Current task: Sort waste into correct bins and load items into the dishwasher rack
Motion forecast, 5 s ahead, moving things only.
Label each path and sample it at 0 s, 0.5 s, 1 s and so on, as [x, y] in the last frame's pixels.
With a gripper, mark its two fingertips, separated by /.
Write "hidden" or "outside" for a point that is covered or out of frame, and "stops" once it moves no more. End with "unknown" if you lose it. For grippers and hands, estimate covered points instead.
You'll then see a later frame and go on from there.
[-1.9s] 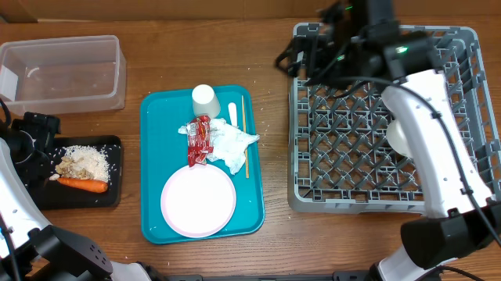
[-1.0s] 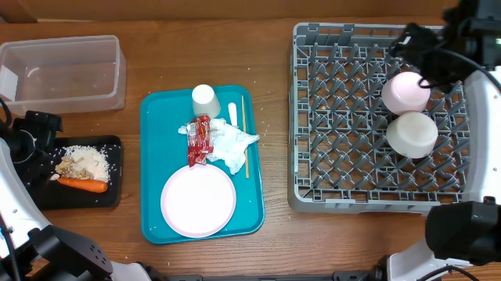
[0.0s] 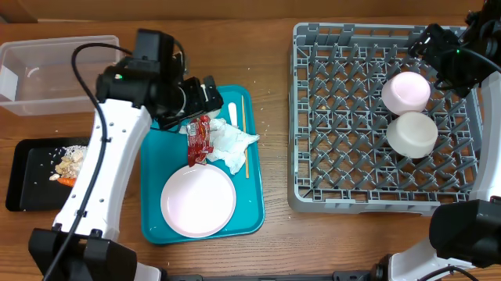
red wrapper: [199, 140] [199, 140] [199, 142] [189, 144] [167, 128] [145, 113] [105, 89] [82, 82] [84, 87] stops
robot's left gripper: [185, 116]/[221, 100] [178, 132]/[214, 117] [184, 143]/[214, 136] [188, 140]/[202, 137] [191, 140]/[198, 139] [182, 121]/[183, 121] [81, 65]/[81, 65] [49, 70]/[75, 40] [137, 93]/[164, 69] [200, 142]/[236, 129] [205, 144]/[237, 135]

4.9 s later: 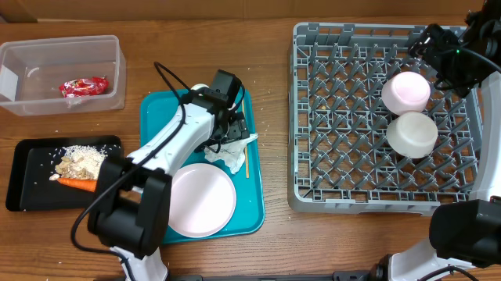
red wrapper: [84, 87] [84, 87] [84, 87] [84, 87] [84, 87] [84, 87] [84, 87] [92, 75] stops
crumpled white napkin: [222, 143] [223, 147] [221, 148] [221, 129] [173, 94] [115, 55] [66, 73] [68, 84] [61, 82] hidden hidden
robot's left gripper: [206, 143]/[239, 133] [211, 142]/[237, 138] [221, 147]/[224, 147] [220, 113]/[220, 113] [158, 79]/[158, 79] [88, 44]/[88, 44] [39, 69]/[45, 60] [38, 86]/[61, 53] [88, 98]/[109, 65] [137, 112]/[171, 94] [74, 135]/[98, 99]

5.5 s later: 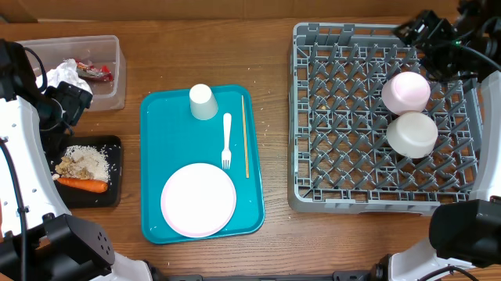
white cup: [203, 102] [203, 102] [203, 102] [202, 102] [200, 102] [199, 102] [199, 102] [197, 102] [196, 103] [273, 69] [336, 55]
robot's left gripper: [67, 146]/[87, 107] [50, 167]/[68, 126] [45, 168]/[65, 128] stops
robot's right gripper: [390, 30]/[415, 58] [240, 56]/[279, 54] [203, 76]/[239, 70] [178, 101]/[211, 89] [184, 100]/[216, 89] [179, 99]/[211, 88] [180, 102]/[212, 91] [184, 101]/[209, 92] [188, 99]/[208, 92] [237, 44]/[261, 41] [355, 29]/[379, 36]

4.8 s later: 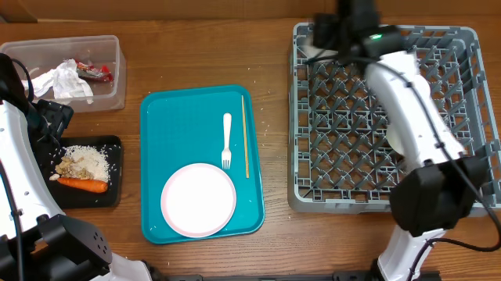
white cup: [319, 48] [362, 64] [358, 72] stops
robot's right gripper: [321, 28]/[345, 32] [360, 45]/[382, 52] [352, 53]/[380, 61] [334, 35]/[373, 46] [234, 86]/[264, 85] [214, 129]/[235, 129] [218, 141]/[238, 141] [220, 151]/[234, 151] [226, 151]/[232, 151] [234, 137]/[239, 137] [243, 113]/[254, 113]

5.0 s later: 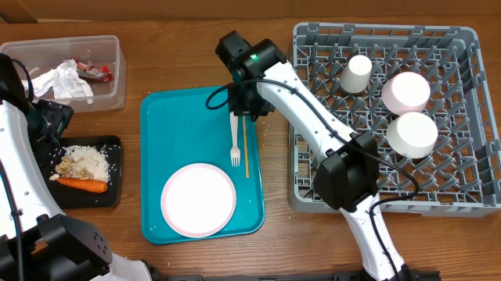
wooden chopstick: [245, 137] [245, 137] [262, 116] [278, 95] [295, 75] [314, 69] [307, 77] hidden hidden hidden hidden
robot's right gripper: [243, 113]/[254, 113] [241, 146]/[251, 145] [244, 144]/[244, 144] [245, 134]/[246, 134] [298, 76]/[298, 76] [314, 73]/[314, 73] [303, 82]/[315, 83] [261, 88]/[297, 90] [217, 136]/[254, 135] [222, 153]/[257, 152] [216, 162]/[247, 160]

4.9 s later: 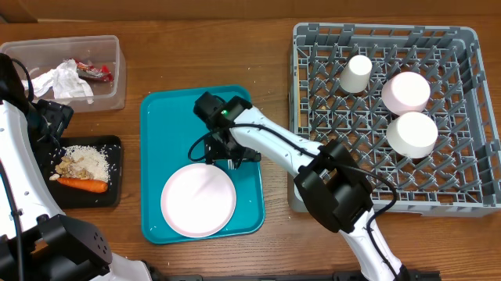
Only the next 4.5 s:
white plastic fork: [233, 141] [229, 141] hidden hidden hidden hidden hidden hidden [299, 91] [299, 91]
robot's right gripper: [217, 160]/[249, 159] [224, 160]/[236, 159] [233, 160]/[236, 160] [241, 146]/[241, 146] [295, 94]/[296, 94] [303, 92]/[317, 92] [289, 105]/[326, 105] [232, 143]/[255, 136] [216, 184]/[234, 175] [216, 196]/[234, 187]

